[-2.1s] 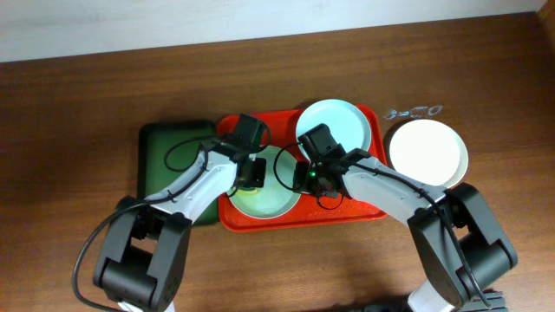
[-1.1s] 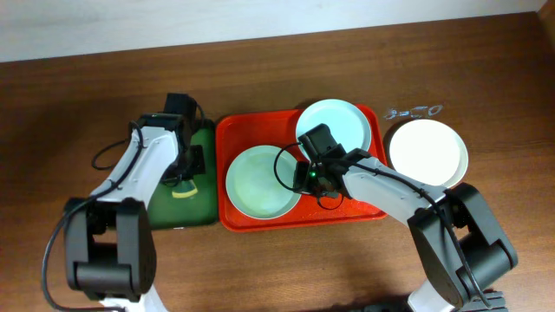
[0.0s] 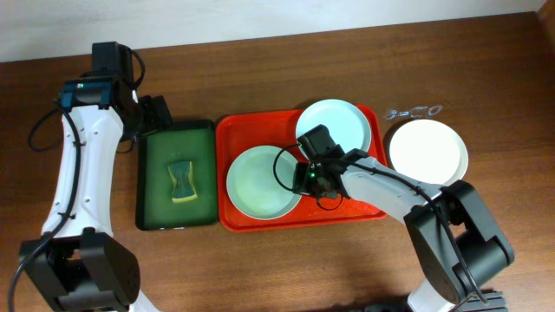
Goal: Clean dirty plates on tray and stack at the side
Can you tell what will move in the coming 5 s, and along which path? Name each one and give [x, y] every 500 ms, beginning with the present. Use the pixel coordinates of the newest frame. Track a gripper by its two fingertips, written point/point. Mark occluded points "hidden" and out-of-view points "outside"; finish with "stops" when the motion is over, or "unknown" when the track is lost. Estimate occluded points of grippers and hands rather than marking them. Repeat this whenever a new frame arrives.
pale green plate: [265, 182] [264, 148] [229, 140] [197, 130] [168, 118] [173, 104] [194, 115] [312, 132] [448, 146] [428, 153] [428, 153]
robot's left gripper: [119, 138]/[163, 123] [120, 138]/[163, 123] [119, 135]/[162, 119] [53, 156]/[88, 123] stops
robot's right gripper: [302, 187]/[302, 187] [311, 163]/[311, 164] [264, 148]/[264, 148] [248, 129]/[248, 129] [207, 107]/[207, 107] [188, 94]/[188, 94] [217, 113]/[217, 113] [386, 100]/[386, 100] [480, 173]/[481, 173] [406, 145]/[429, 153] [362, 135]/[375, 136]

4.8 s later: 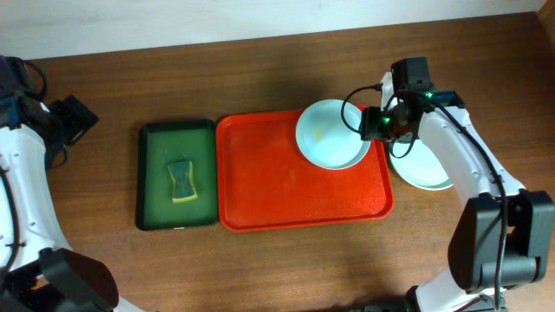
light blue plate: [333, 133] [333, 133] [321, 140] [280, 177] [280, 177] [280, 177] [280, 177] [289, 170] [297, 164] stops
robot's left gripper: [53, 156]/[88, 122] [53, 156]/[88, 122] [53, 156]/[88, 122] [53, 156]/[88, 122] [53, 156]/[88, 122] [53, 156]/[88, 122] [53, 156]/[88, 122] [59, 157]/[93, 123] [131, 163]/[174, 146] [152, 182]/[179, 173] [171, 189]/[186, 184]
robot's right gripper: [360, 130]/[384, 132] [364, 137]/[376, 139] [355, 147]/[356, 147] [317, 182]/[318, 183] [320, 152]/[348, 159] [317, 172]/[338, 176] [306, 177]/[324, 179] [331, 168]/[331, 168] [330, 172]/[341, 174] stops

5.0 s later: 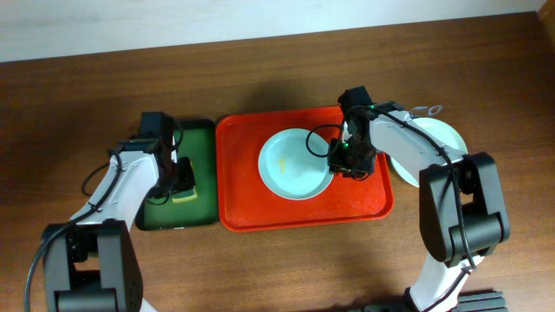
green and yellow sponge: [182, 181] [183, 184] [183, 184] [168, 152] [198, 154] [238, 167] [260, 168] [259, 181] [208, 164] [179, 179] [184, 185]
light blue plate: [297, 164] [299, 166] [299, 166] [297, 168] [277, 172] [270, 175] stops
robot's left gripper: [171, 189]/[186, 184] [181, 184]/[181, 184] [176, 185]/[184, 183] [166, 149]/[166, 149] [194, 149]/[194, 149] [248, 164]/[248, 164] [269, 168]/[269, 168] [256, 182]/[256, 182] [213, 152]/[213, 152] [181, 183]/[181, 183] [117, 135]/[162, 122]
robot's right gripper: [330, 172]/[342, 175] [336, 176]/[336, 176] [328, 175]/[341, 178] [332, 177]/[332, 178] [311, 178]/[311, 178] [306, 179]/[307, 179] [307, 179]/[307, 179] [306, 179]/[307, 179] [307, 179]/[307, 179] [297, 178]/[319, 179] [299, 177]/[320, 179]

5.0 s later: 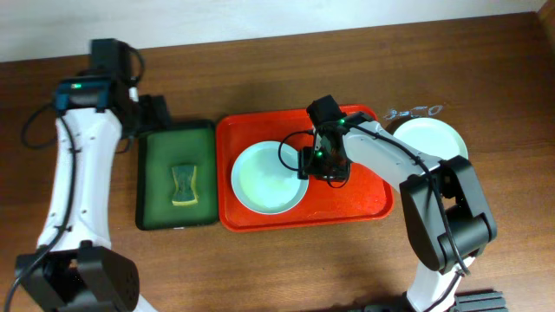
light blue plate: [270, 178] [270, 178] [271, 177] [272, 174] [273, 173] [274, 173] [274, 173] [273, 171] [272, 168] [271, 154] [214, 139]
robot's left gripper: [117, 135]/[162, 122] [81, 149]/[123, 126] [81, 149]/[123, 126] [81, 149]/[123, 126] [81, 149]/[123, 126] [81, 149]/[123, 126] [81, 149]/[123, 126] [80, 145]/[122, 121] [46, 171]/[82, 138] stops
robot's right gripper: [299, 177]/[320, 179] [306, 179]/[306, 179] [307, 179]/[307, 179] [305, 176]/[314, 177] [310, 177]/[310, 177] [310, 176]/[310, 176] [310, 176]/[310, 176] [310, 176]/[310, 177] [309, 171]/[309, 171] [314, 153]/[314, 153] [250, 141]/[251, 141]

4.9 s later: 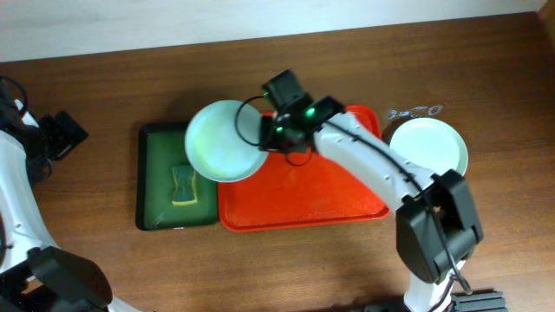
light blue plate: [226, 140] [166, 133] [171, 122] [174, 112] [220, 113] [399, 134] [431, 150] stops
robot's right gripper: [264, 142]/[264, 142] [202, 121]/[203, 120] [187, 108]/[187, 108] [188, 106]/[188, 106] [243, 111]/[243, 111] [469, 136]/[469, 137] [446, 162]/[468, 179] [358, 175]/[397, 177] [356, 175]/[395, 177] [377, 161]/[422, 160] [404, 188]/[460, 171]

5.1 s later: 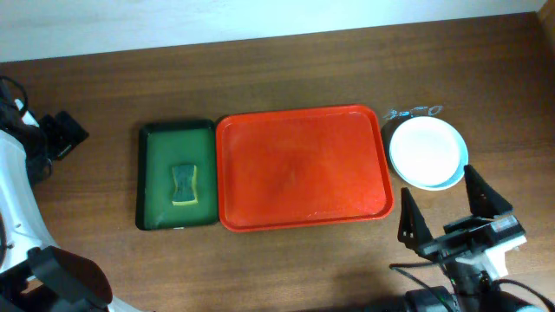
robot's left gripper: [48, 171]/[83, 138] [48, 171]/[83, 138] [48, 171]/[83, 138] [48, 171]/[83, 138] [48, 171]/[83, 138] [0, 167]/[50, 126] [58, 219]/[119, 197] [67, 210]/[123, 206] [112, 200]/[158, 194] [135, 211]/[179, 203] [135, 210]/[179, 203]
robot's right gripper: [406, 186]/[465, 165] [387, 173]/[437, 161] [376, 183]/[420, 177] stops

